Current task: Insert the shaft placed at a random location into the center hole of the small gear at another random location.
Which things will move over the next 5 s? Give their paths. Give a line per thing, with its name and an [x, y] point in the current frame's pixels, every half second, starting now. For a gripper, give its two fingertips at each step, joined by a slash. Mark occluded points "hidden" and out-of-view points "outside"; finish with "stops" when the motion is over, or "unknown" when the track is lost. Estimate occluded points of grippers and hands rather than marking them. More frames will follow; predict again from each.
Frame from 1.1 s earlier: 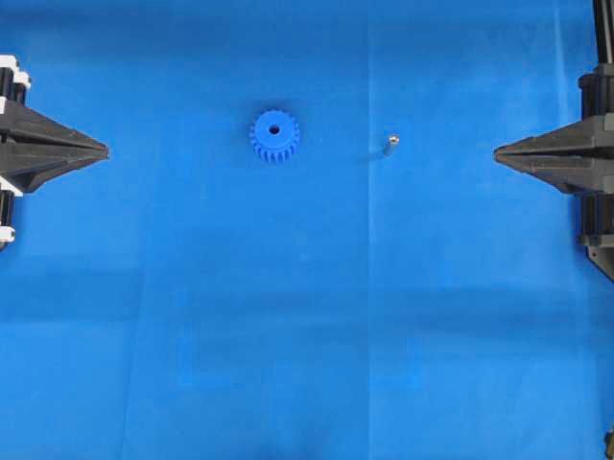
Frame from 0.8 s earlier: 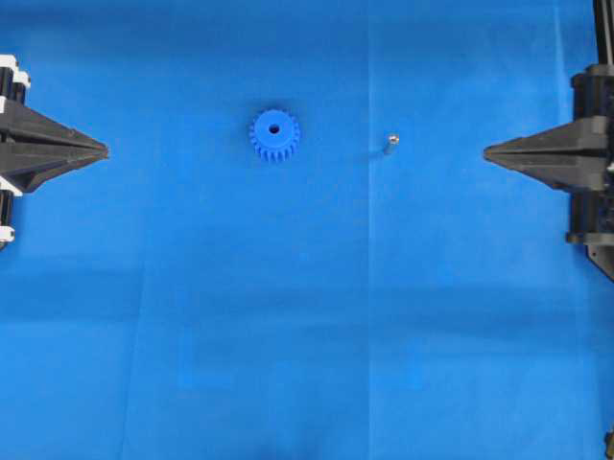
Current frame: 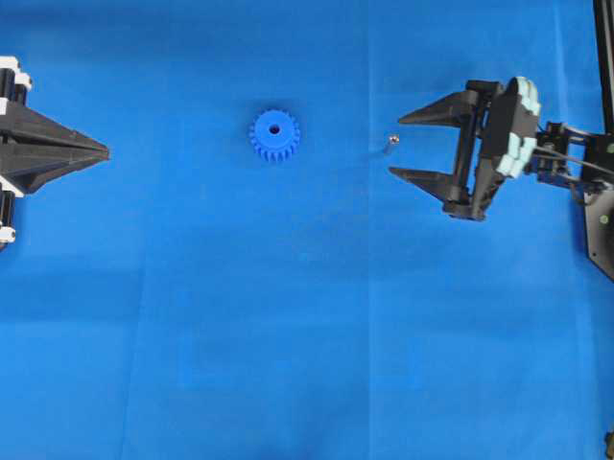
small metal shaft: [391, 144] [391, 144] [390, 150] [392, 148] [390, 139] [344, 130] [292, 121] [271, 121] [271, 129] [271, 123] [268, 114]
robot's right gripper: [386, 166]/[398, 119] [377, 161]/[391, 122] [380, 150]/[382, 144] [380, 148]/[382, 142] [389, 140]/[391, 134] [329, 127]/[330, 121] [261, 115]/[263, 109] [258, 118]/[259, 112] [259, 126]/[260, 120] [257, 115]/[258, 109] [256, 113]/[258, 106]

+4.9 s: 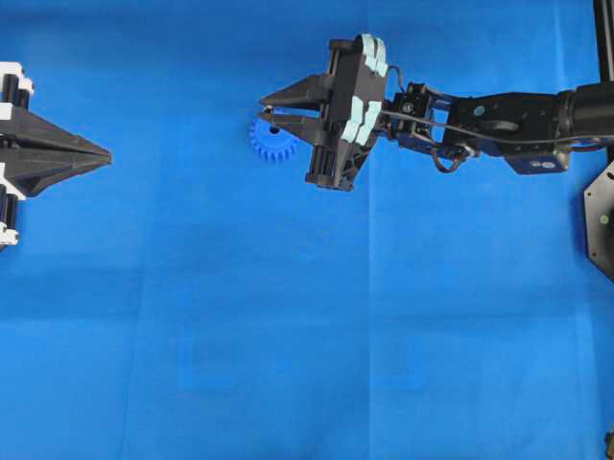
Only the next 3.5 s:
small metal shaft: [269, 113] [268, 120] [267, 128] [270, 116] [270, 119] [273, 126] [276, 130] [278, 133]
robot's right gripper: [256, 109]/[258, 102] [257, 124]/[259, 118] [257, 128]/[259, 122] [255, 110]/[257, 104] [257, 117]/[259, 111] [259, 125]/[261, 119] [264, 131]/[266, 126] [261, 144]/[271, 117]

